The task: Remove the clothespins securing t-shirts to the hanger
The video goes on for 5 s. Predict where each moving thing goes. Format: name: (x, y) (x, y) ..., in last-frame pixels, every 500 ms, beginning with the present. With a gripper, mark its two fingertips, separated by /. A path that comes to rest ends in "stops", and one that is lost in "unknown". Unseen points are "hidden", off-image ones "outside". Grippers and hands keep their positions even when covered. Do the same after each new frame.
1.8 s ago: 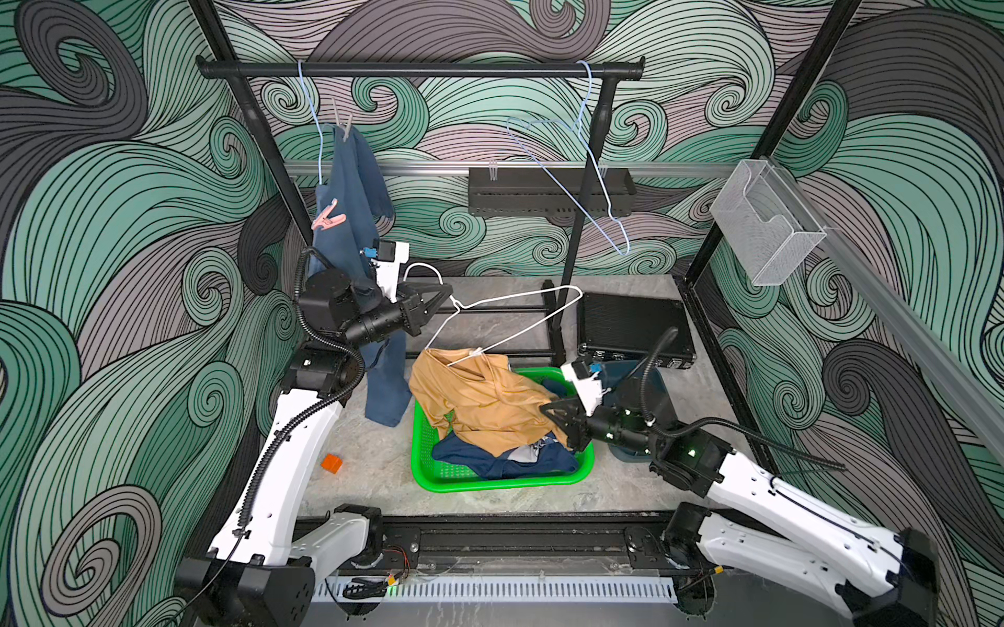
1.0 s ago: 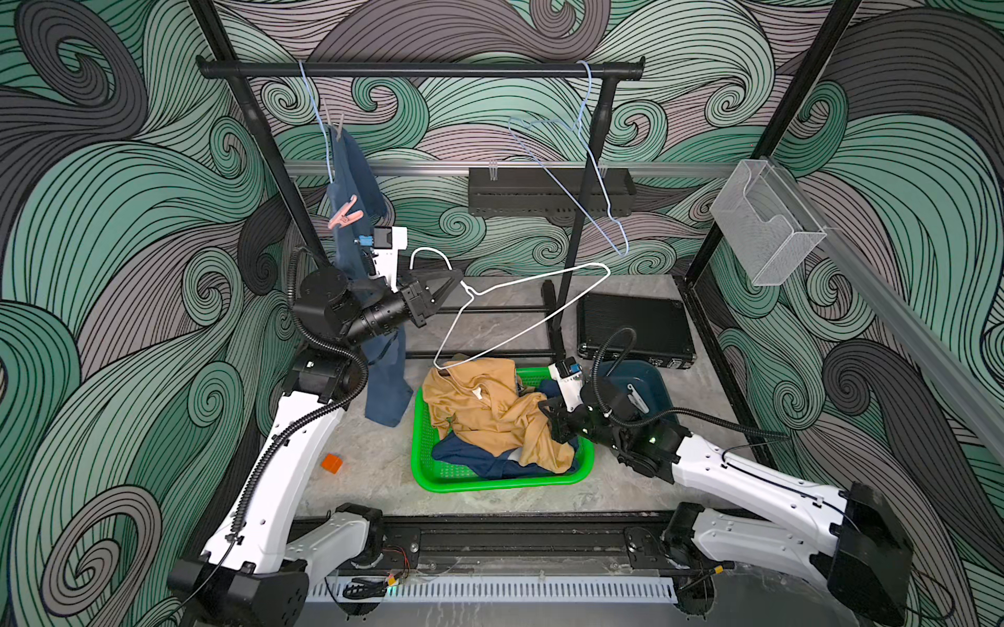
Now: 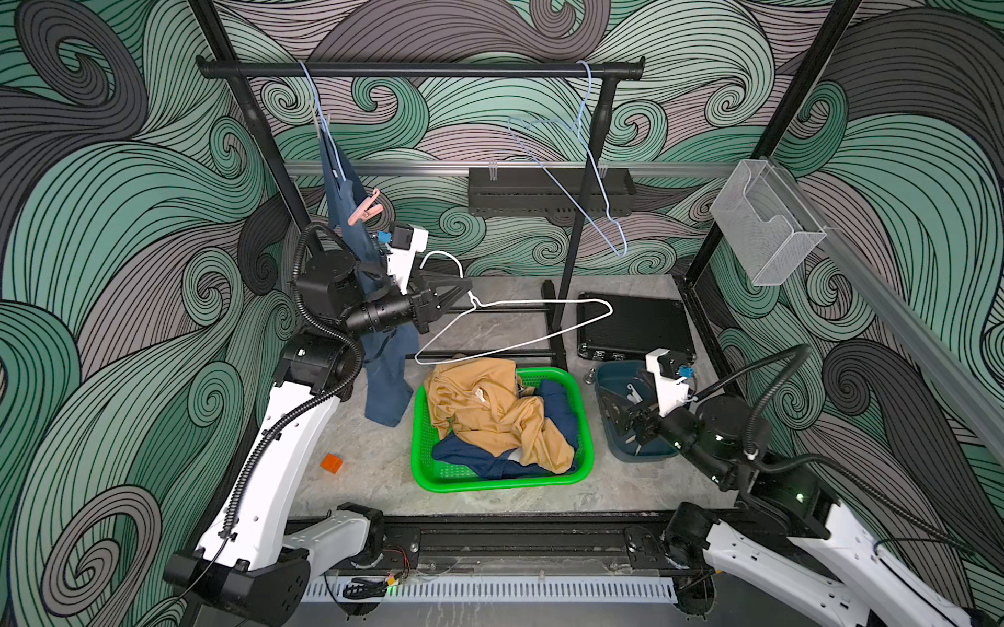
white wire hanger: (496, 321) (502, 342) (500, 344) (499, 347) (503, 353) (509, 347) (515, 333) (515, 284) (511, 211) (525, 171) (531, 165)
robot's left gripper: (468, 282)/(468, 283) (481, 301)/(482, 302) (481, 307)/(482, 308) (483, 310)/(483, 312) (483, 311)/(484, 312) (482, 304)/(485, 317) (476, 298)/(486, 321) (456, 296)/(473, 320) (452, 312)/(469, 333) (451, 320)/(469, 339) (470, 317)/(486, 335)
robot's right gripper: (597, 391)/(634, 371) (603, 368)/(637, 338) (537, 370)/(560, 339) (523, 361)/(539, 338) (490, 345)/(497, 334) (492, 339)/(493, 337) (506, 325)/(508, 324) (513, 272)/(515, 271) (503, 194)/(505, 193) (520, 147)/(522, 147) (535, 136)/(537, 136)

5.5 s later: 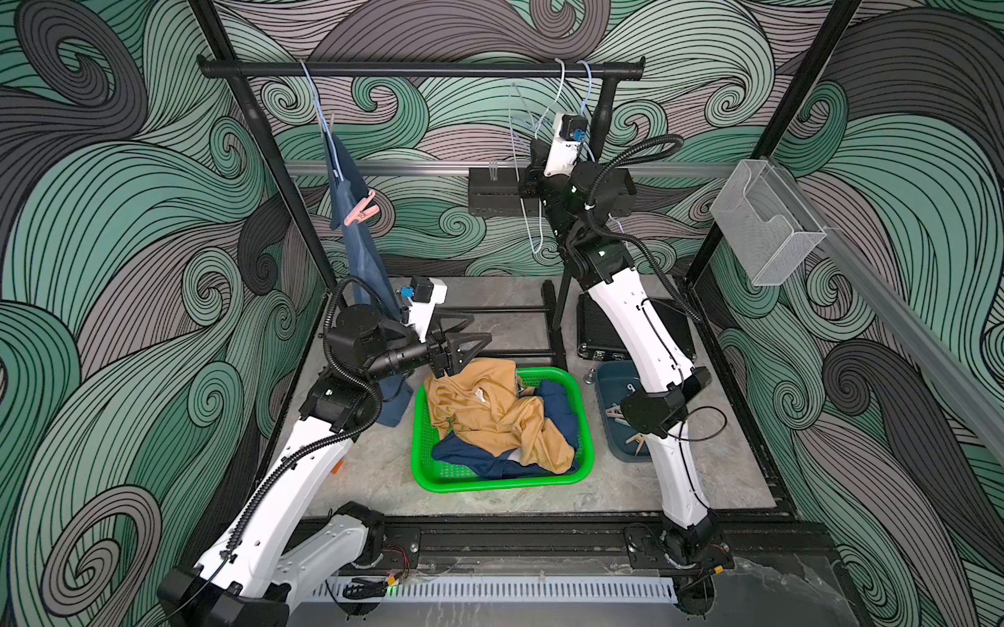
robot's left gripper: (474, 319)/(489, 336) (474, 318)/(489, 336) (474, 318)/(489, 337) (474, 319)/(489, 338) (472, 320)/(488, 340) (458, 335)/(479, 354) (392, 349)/(424, 357) (290, 321)/(355, 317) (287, 235)/(356, 228) (255, 195)/(308, 166) (299, 183)/(326, 151)
robot's right gripper: (534, 141)/(536, 141) (508, 154)/(538, 150) (511, 158)/(564, 152) (518, 181)/(571, 173) (520, 201)/(576, 188) (524, 226)/(583, 205) (519, 306)/(567, 275) (511, 360)/(551, 333) (523, 361)/(566, 340) (525, 368)/(567, 348) (520, 374)/(561, 354)

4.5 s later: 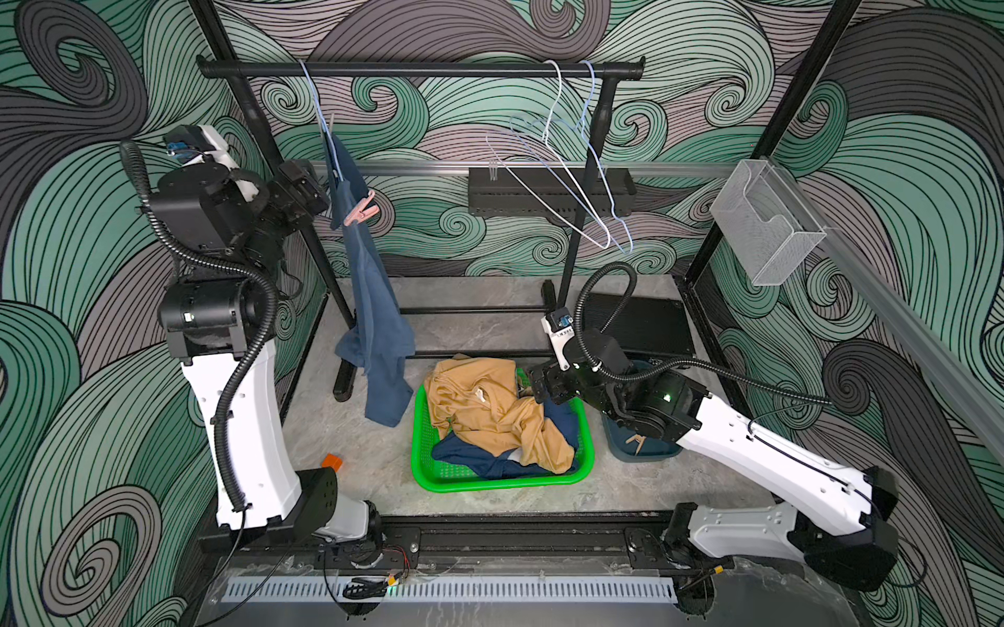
blue t-shirt: (372, 288) (372, 288) (372, 288) (372, 288) (372, 288) (373, 287) (378, 274) (379, 269) (382, 281) (385, 281) (388, 270)
grey clothespin: (331, 124) (331, 124) (331, 124) (331, 124) (331, 124) (333, 123) (347, 114) (352, 108) (354, 122) (360, 121) (366, 108)
robot's left gripper: (255, 195)/(308, 166) (299, 183)/(326, 152) (320, 166)/(331, 141) (328, 158)/(334, 140) (340, 155)/(343, 144) (342, 147)/(342, 145) (338, 134)/(338, 133) (339, 127)/(339, 126) (345, 150)/(345, 149) (345, 147)/(345, 145) (357, 143)/(358, 142)
robot's right gripper: (525, 368)/(567, 348) (520, 374)/(561, 354) (515, 379)/(555, 358) stops

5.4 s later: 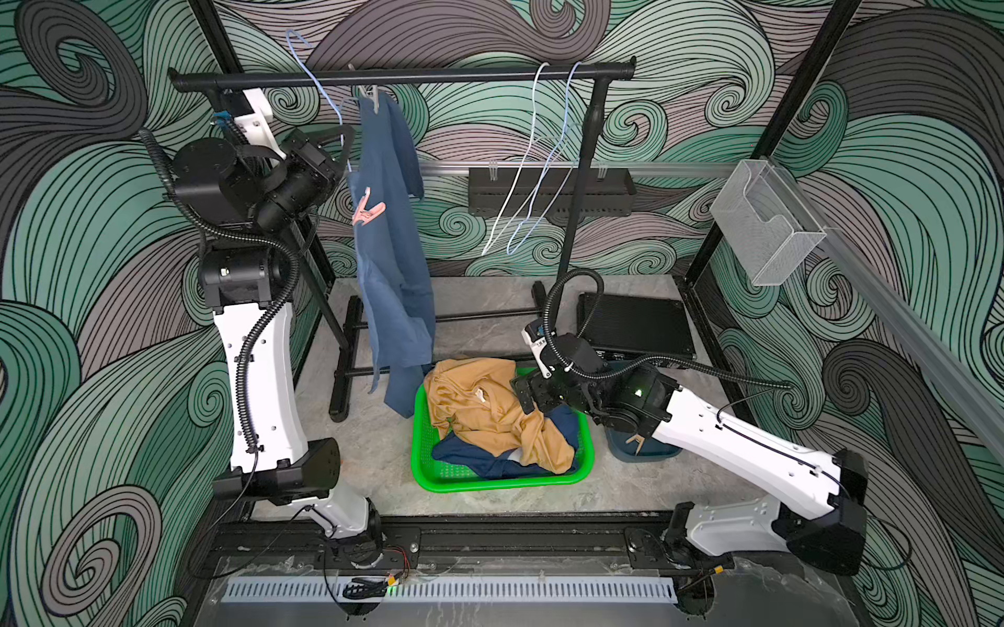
blue t-shirt: (392, 256) (395, 279) (394, 288) (383, 279) (389, 282) (430, 345) (445, 375) (442, 386) stops
light blue wire hanger: (356, 144) (359, 169) (355, 191) (333, 180) (351, 176) (421, 263) (447, 306) (449, 315) (461, 315) stops
pink clothespin: (366, 210) (369, 238) (367, 263) (359, 266) (380, 273) (425, 338) (448, 372) (454, 375) (457, 380) (457, 383) (456, 388)
grey clothespin: (370, 94) (373, 122) (369, 133) (326, 108) (356, 96) (436, 197) (459, 250) (458, 260) (477, 257) stops
robot's left gripper: (351, 132)/(351, 131) (354, 161)/(354, 160) (349, 181)/(349, 180) (324, 173)/(324, 173) (348, 170)/(349, 169) (424, 256)/(424, 255) (437, 304)/(438, 304) (444, 304)/(445, 304) (461, 305)/(462, 304) (459, 311)/(460, 310) (458, 314)/(459, 314)
robot's right gripper: (512, 383)/(551, 360) (511, 386)/(550, 363) (513, 389)/(553, 364) (522, 386)/(563, 362) (540, 378)/(583, 353) (553, 364)/(599, 339) (550, 365)/(596, 339) (494, 389)/(537, 352) (494, 336)/(529, 312) (465, 322)/(496, 308) (446, 298)/(477, 288)

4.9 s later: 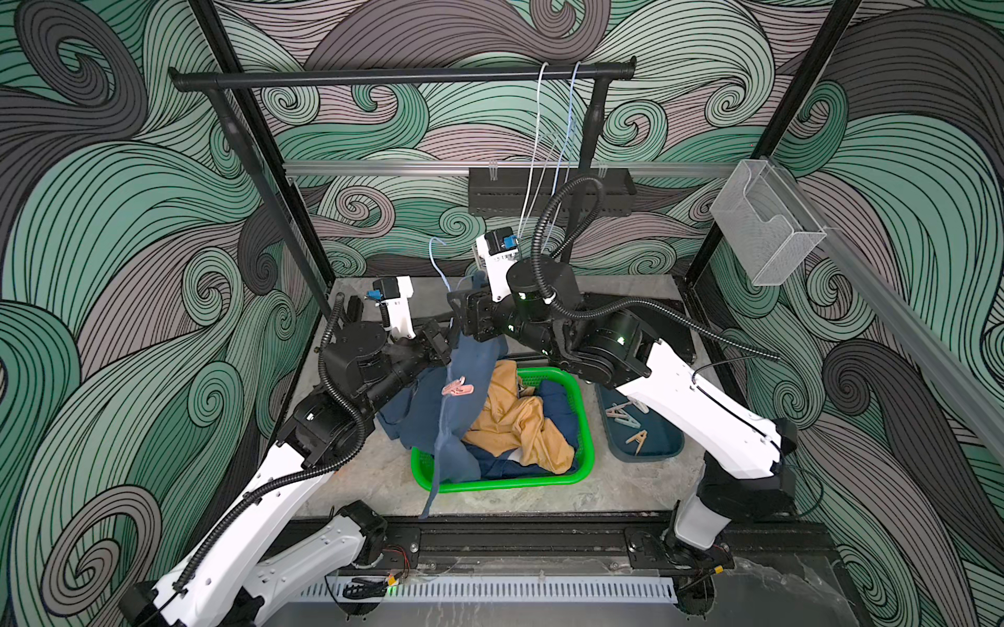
blue t-shirt: (449, 386) (449, 389) (449, 392) (448, 394) (447, 395) (446, 399) (460, 397) (473, 351) (485, 297) (538, 254) (557, 283)
light blue wire hanger: (463, 321) (461, 326) (464, 330) (465, 330) (470, 328) (472, 339) (475, 326) (486, 278) (508, 226) (605, 186) (620, 216)
pink clothespin: (457, 387) (455, 392) (458, 395) (470, 392) (481, 390) (493, 409) (525, 398) (561, 359) (591, 313) (670, 306) (681, 332)
grey clothespin: (479, 260) hidden hidden (461, 274) (467, 273) (462, 286) (439, 254) (422, 188) (444, 121) (536, 46) (555, 90)
robot's left gripper: (459, 314)/(460, 314) (457, 317)/(458, 317) (462, 322)/(463, 322) (467, 327)/(469, 327) (456, 325)/(470, 324) (405, 322)/(426, 318) (375, 325)/(398, 317) (359, 338)/(382, 328) (358, 348)/(380, 338) (362, 347)/(384, 337) (369, 345)/(390, 335)
robot's right gripper: (451, 295)/(482, 286) (440, 293)/(466, 285) (451, 297)/(464, 293) (460, 301)/(464, 300) (471, 297)/(473, 297) (472, 314)/(474, 313) (474, 296)/(475, 295) (489, 257)/(491, 254) (525, 202)/(527, 199) (625, 169)/(627, 166) (624, 218)/(626, 216)

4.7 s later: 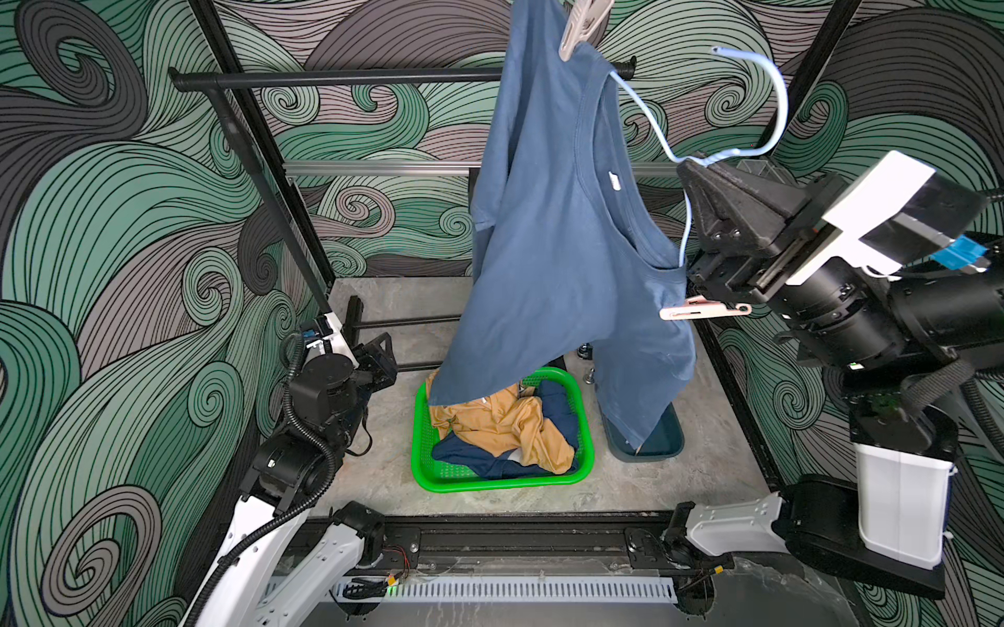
blue t-shirt: (565, 243) (552, 310) (539, 376) (536, 412) (541, 422) (544, 419) (542, 424) (537, 420) stops
light blue wire hanger: (651, 172) (600, 246) (549, 319) (523, 355) (513, 365) (501, 365) (512, 374) stops
pink clothespin: (703, 309) (667, 347) (631, 385) (610, 400) (599, 396) (586, 382) stops
grey clothespin: (584, 24) (537, 135) (490, 246) (463, 309) (449, 335) (432, 343) (448, 358) (454, 351) (455, 349) (451, 342) (446, 346)
robot's left gripper: (365, 346)/(387, 336) (371, 345)/(392, 335) (392, 347)/(415, 342) (403, 350)/(432, 359) (431, 355)/(456, 382) (424, 348)/(452, 378) (438, 348)/(459, 375) (422, 327)/(438, 346) (429, 336)/(440, 356) (434, 330)/(436, 357) (440, 331)/(441, 357)
robot's right gripper: (680, 161)/(683, 158) (560, 257)/(561, 255) (542, 311)/(543, 309) (526, 321)/(527, 320) (513, 341)/(514, 339) (494, 342)/(494, 340) (506, 349)/(506, 348) stops

